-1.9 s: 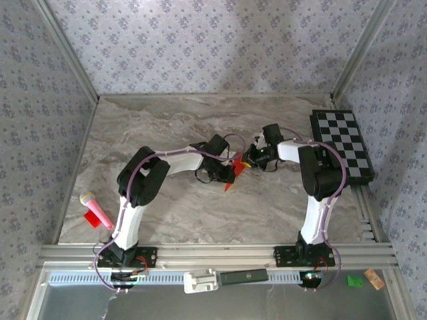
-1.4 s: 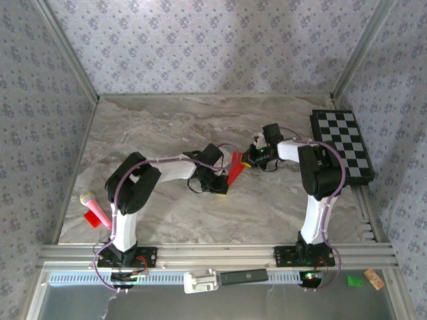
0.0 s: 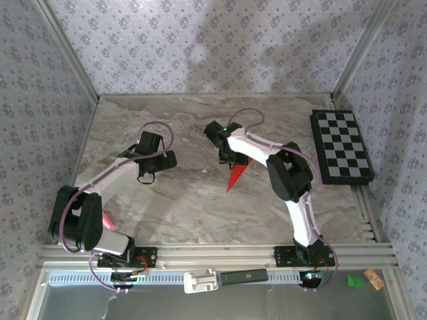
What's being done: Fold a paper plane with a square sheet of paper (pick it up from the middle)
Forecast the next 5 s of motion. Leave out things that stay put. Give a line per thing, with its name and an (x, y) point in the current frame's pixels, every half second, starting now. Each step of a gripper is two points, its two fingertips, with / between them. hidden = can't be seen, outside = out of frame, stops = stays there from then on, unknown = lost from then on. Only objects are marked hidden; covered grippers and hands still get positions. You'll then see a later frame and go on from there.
red paper plane: (238, 168) (239, 168) (240, 169) (225, 156) (199, 159) (204, 165) (208, 166) (209, 166) stops
robot's left gripper: (148, 167)/(170, 160) (150, 165)/(171, 158) (151, 166)/(172, 158) (145, 170)/(164, 159) (155, 168)/(165, 155) (179, 175)/(186, 166) (194, 170)/(198, 165) (199, 169)/(202, 165) (195, 166)/(200, 162) (202, 165)/(204, 163) (204, 165)/(204, 165)
robot's right gripper: (230, 161)/(244, 161) (236, 163)/(245, 163) (240, 164)/(242, 164) (233, 150)/(233, 150) (206, 154)/(207, 154) (210, 159)/(210, 159) (214, 163)/(215, 163) stops

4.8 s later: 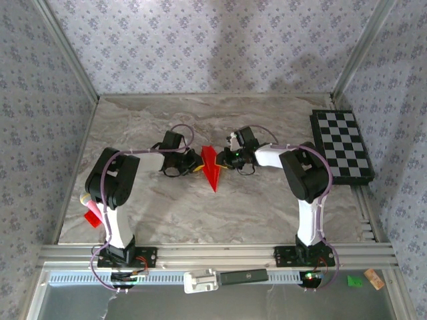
robot's left gripper: (203, 166)/(204, 165) (200, 164)/(200, 164) (196, 167)/(198, 165) (198, 164)/(203, 160) (207, 170)/(212, 167) (212, 174)/(218, 171) (211, 177)/(219, 175) (211, 177)/(222, 174) (209, 177)/(216, 176) (208, 171)/(212, 171) (207, 173)/(211, 173)
robot's right gripper: (216, 163)/(218, 164) (222, 162)/(222, 162) (223, 162)/(223, 162) (222, 162)/(222, 162) (222, 162)/(222, 162) (221, 162)/(221, 163) (220, 163)/(221, 163) (221, 162)/(221, 163) (220, 162)/(222, 163) (221, 157)/(228, 162) (223, 156)/(230, 160)

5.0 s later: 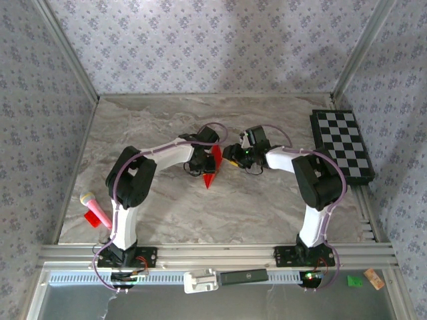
red paper plane: (212, 163) (210, 157) (209, 137) stops
robot's left gripper: (207, 173)/(211, 173) (206, 167)/(207, 167) (206, 146)/(206, 146) (205, 146)/(207, 146) (204, 147)/(208, 147) (203, 147)/(211, 147) (203, 147)/(211, 147) (203, 147)/(212, 146) (203, 139)/(213, 138) (179, 124)/(195, 121) (107, 157)/(130, 145)
robot's right gripper: (223, 156)/(230, 160) (227, 154)/(237, 160) (239, 151)/(250, 156) (239, 152)/(250, 157) (239, 152)/(250, 158) (238, 152)/(254, 159) (238, 152)/(255, 158) (238, 152)/(256, 158) (239, 152)/(256, 159) (246, 142)/(266, 146) (278, 135)/(303, 138)

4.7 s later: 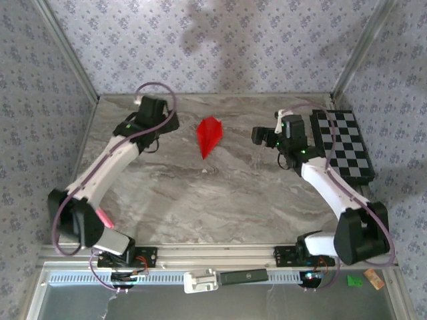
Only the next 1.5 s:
robot's left gripper: (146, 125)/(171, 118) (99, 175)/(122, 164) (113, 163)/(136, 158) (122, 158)/(144, 156)
robot's right gripper: (257, 131)/(280, 132) (289, 149)/(313, 153) (289, 152)/(313, 154) (283, 155)/(306, 155)

